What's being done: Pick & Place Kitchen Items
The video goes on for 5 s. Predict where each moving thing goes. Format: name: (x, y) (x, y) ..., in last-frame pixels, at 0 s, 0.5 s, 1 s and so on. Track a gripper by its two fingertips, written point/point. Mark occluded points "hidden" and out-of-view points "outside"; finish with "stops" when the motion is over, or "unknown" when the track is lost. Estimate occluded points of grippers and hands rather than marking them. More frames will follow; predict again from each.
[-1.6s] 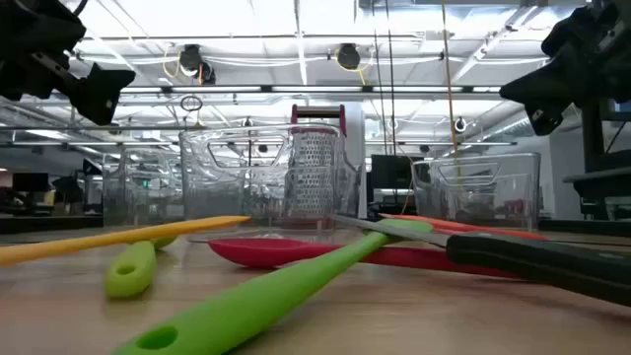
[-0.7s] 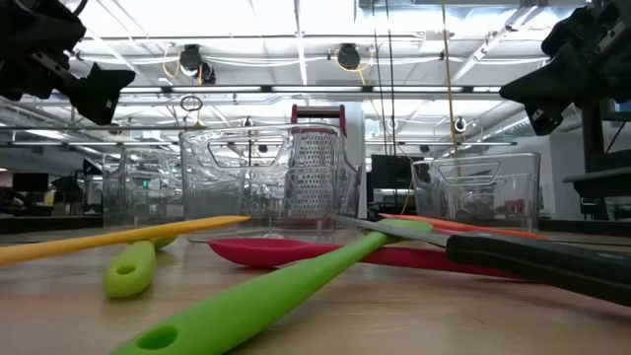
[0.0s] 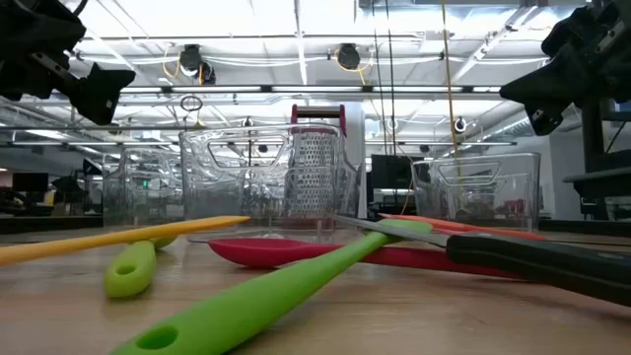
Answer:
robot's left gripper: (132, 74)/(80, 34) (132, 74)/(80, 34) (132, 74)/(80, 34) (132, 74)/(80, 34) (132, 74)/(80, 34) (132, 74)/(80, 34) (145, 67)/(105, 34) (149, 64)/(117, 18) (135, 57)/(96, 3) (121, 63)/(74, 4) (122, 60)/(73, 4)

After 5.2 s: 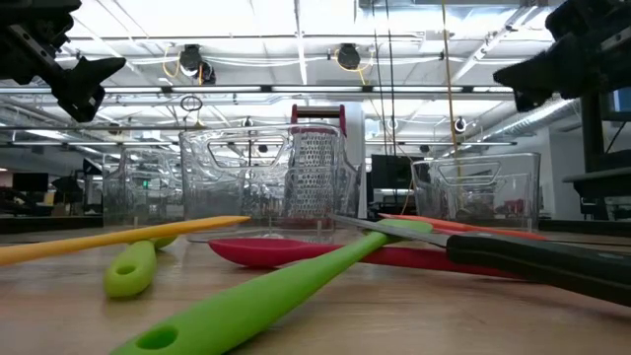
dark pink silicone spatula: hidden hidden hidden hidden hidden hidden hidden hidden hidden (628, 110) (549, 64)
robot's left gripper: (122, 59)/(73, 5) (119, 81)/(72, 29) (123, 81)/(76, 34) (123, 82)/(78, 34) (123, 83)/(78, 33) (123, 83)/(78, 33) (122, 83)/(78, 33) (122, 83)/(78, 33) (122, 84)/(79, 32) (122, 84)/(79, 32) (125, 89)/(90, 33)
robot's right gripper: (496, 69)/(495, 69) (504, 22)/(500, 25) outside/(505, 5) outside/(563, 97) outside outside outside outside outside outside outside

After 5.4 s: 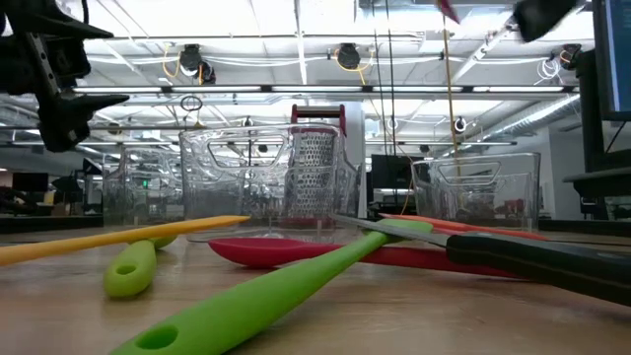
dark pink silicone spatula: (444, 2) (299, 12) (209, 2) (205, 0) hidden (209, 4) (210, 15) (209, 43) (209, 71) (195, 49) (184, 91)
robot's left gripper: (127, 96)/(108, 36) (137, 83)/(119, 26) (149, 62)/outside (205, 14)/outside (262, 45)/outside (276, 64)/(279, 1) (274, 25)/(274, 20) (273, 24)/(273, 23) (240, 61)/(240, 60) (206, 46)/(207, 45) (190, 85)/(190, 85)
robot's right gripper: outside (285, 33)/(282, 24) (197, 23)/(193, 12) (188, 24)/(183, 13) (188, 17)/(183, 5) (189, 18)/(184, 6) (192, 25)/(185, 11) (202, 37)/(191, 9) (232, 34)/outside (273, 37)/(267, 10) outside

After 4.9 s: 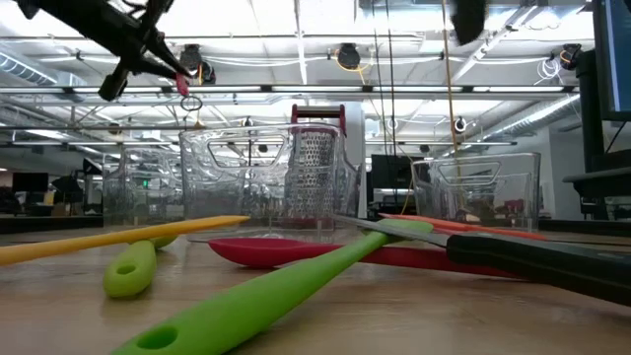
dark pink silicone spatula: (182, 81) (189, 129) (178, 159) (167, 169) (164, 173) (165, 190) (166, 195) (164, 216) (162, 225) stops
robot's left gripper: (191, 77)/(191, 76) (191, 125)/(191, 124) (187, 161)/(187, 161) (183, 169)/(183, 169) (174, 174)/(174, 174) (182, 191)/(182, 191) (180, 200)/(181, 199) (177, 202)/(183, 200) (180, 191)/(193, 184) (205, 85)/(210, 76) (173, 52)/(173, 51)
robot's right gripper: outside outside (511, 44)/(511, 44) stops

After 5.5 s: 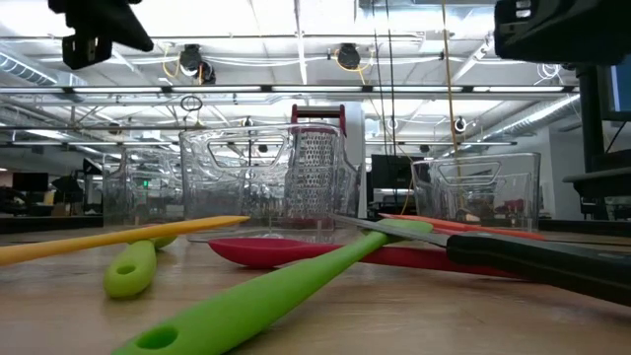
orange silicone spatula: (459, 227) (459, 227) (459, 227) (459, 227) (462, 226) (455, 209) (441, 184) hidden hidden hidden hidden
robot's left gripper: (153, 49)/(153, 48) (148, 55)/(148, 55) (144, 48)/(144, 47) (144, 53)/(143, 49) (144, 53)/(143, 49) (143, 51)/(143, 50) (145, 53)/(143, 44) (166, 10)/outside outside outside outside
robot's right gripper: (499, 51)/(498, 51) (499, 128)/(480, 121) (514, 204)/(485, 189) (512, 242)/(484, 226) (506, 242)/(498, 238) (494, 231)/(491, 229) (469, 163)/(467, 163) outside outside outside outside

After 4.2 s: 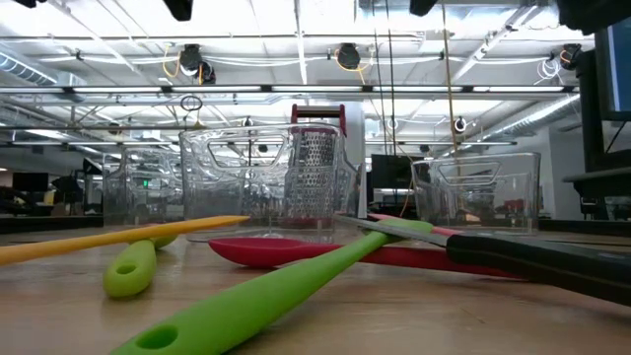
orange silicone spatula: hidden hidden hidden (303, 2) (296, 3) (291, 5) (281, 13) (256, 19) (217, 26) (189, 67) (177, 109)
robot's left gripper: outside outside outside outside outside outside outside outside (217, 1)/(217, 1) (196, 71)/(196, 71) (187, 112)/(187, 112)
robot's right gripper: outside outside outside outside outside outside outside (255, 1)/(255, 24) outside/(260, 23) outside outside

